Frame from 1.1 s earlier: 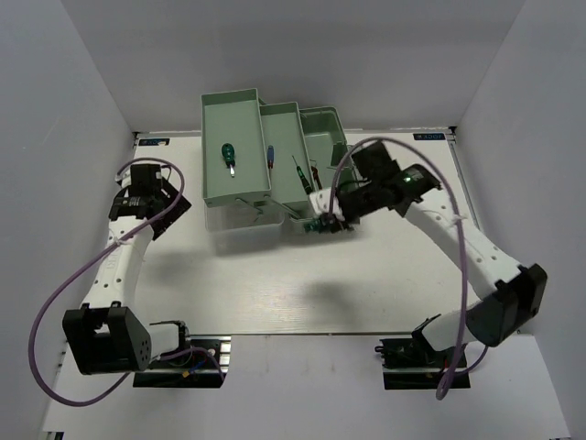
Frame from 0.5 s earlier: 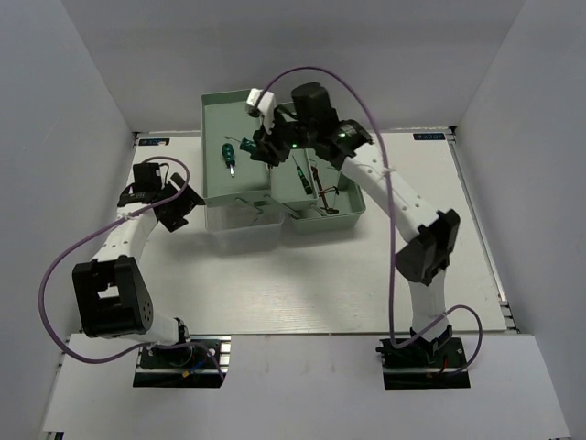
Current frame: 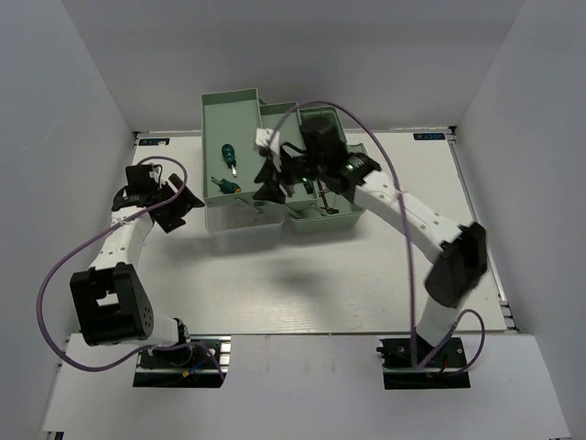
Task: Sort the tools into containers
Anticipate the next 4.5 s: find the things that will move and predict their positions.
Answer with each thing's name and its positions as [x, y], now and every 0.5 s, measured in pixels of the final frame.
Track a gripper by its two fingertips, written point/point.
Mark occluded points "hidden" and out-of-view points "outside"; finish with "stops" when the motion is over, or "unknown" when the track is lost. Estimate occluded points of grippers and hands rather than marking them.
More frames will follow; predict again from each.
stubby green screwdriver with orange cap: [226, 185] [226, 185] [226, 185] [228, 186] [255, 184] [262, 184] [283, 186] [315, 192] [313, 191] [306, 192]
green toolbox with clear lid: [279, 165] [279, 165] [279, 165] [281, 165] [279, 165] [279, 166] [289, 167] [318, 169] [315, 169] [311, 170]
stubby green flat screwdriver: [229, 159] [229, 159] [229, 159] [231, 159] [260, 155] [256, 162] [268, 168] [302, 172] [300, 173] [294, 173]
robot's left gripper: [185, 221]/[202, 205] [183, 221]/[200, 203] [180, 232]/[198, 213] [176, 250]/[192, 229] [191, 246]/[205, 226] [203, 214]/[216, 196] [209, 174]/[226, 158] [262, 157]/[279, 150] [224, 184]/[247, 175] [221, 200]/[245, 190]
robot's right gripper: [251, 197]/[253, 183] [257, 246]/[252, 228] [237, 243]/[232, 225] [234, 232]/[234, 232] [236, 220]/[236, 220] [233, 222]/[234, 204] [341, 119]/[341, 119] [370, 174]/[387, 172] [358, 190]/[368, 189] [352, 202]/[361, 201]

